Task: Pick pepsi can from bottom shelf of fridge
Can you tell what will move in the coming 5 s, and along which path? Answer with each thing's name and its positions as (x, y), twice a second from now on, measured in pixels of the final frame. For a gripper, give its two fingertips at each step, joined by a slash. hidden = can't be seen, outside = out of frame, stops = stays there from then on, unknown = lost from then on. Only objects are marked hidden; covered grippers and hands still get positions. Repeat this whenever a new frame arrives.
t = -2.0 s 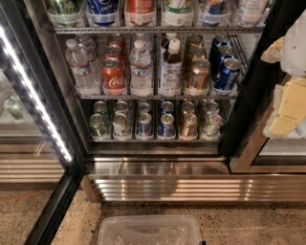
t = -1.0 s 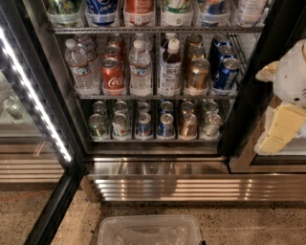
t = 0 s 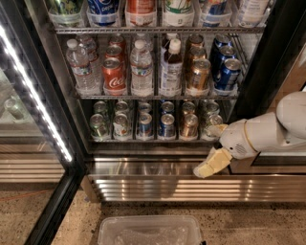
robot gripper: (195, 173)/(208, 129) (194, 172)/(208, 131) (185, 171)/(201, 136) (175, 165)/(194, 136) (171, 162)/(191, 136) (168, 160)/(187, 135) (163, 156)/(179, 133) (162, 155)/(177, 133) (160, 152)/(176, 129) (158, 148)/(176, 123) (157, 144)/(175, 120)

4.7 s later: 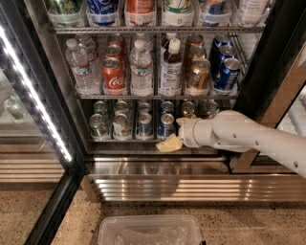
robot gripper: (157, 146)/(176, 121) (157, 143)/(175, 120) (156, 139)/(173, 120) (155, 137)/(172, 119) (153, 136)/(173, 118) (154, 135)/(172, 119) (156, 131)/(170, 121) (156, 131)/(170, 121) (156, 129)/(169, 119) stops

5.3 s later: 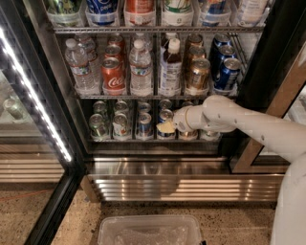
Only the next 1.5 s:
blue Pepsi can: (165, 122) (168, 121) (171, 122) (175, 127)
robot gripper: (157, 126)/(171, 117) (161, 124)/(175, 114) (164, 125)/(178, 114) (168, 130)/(181, 118)

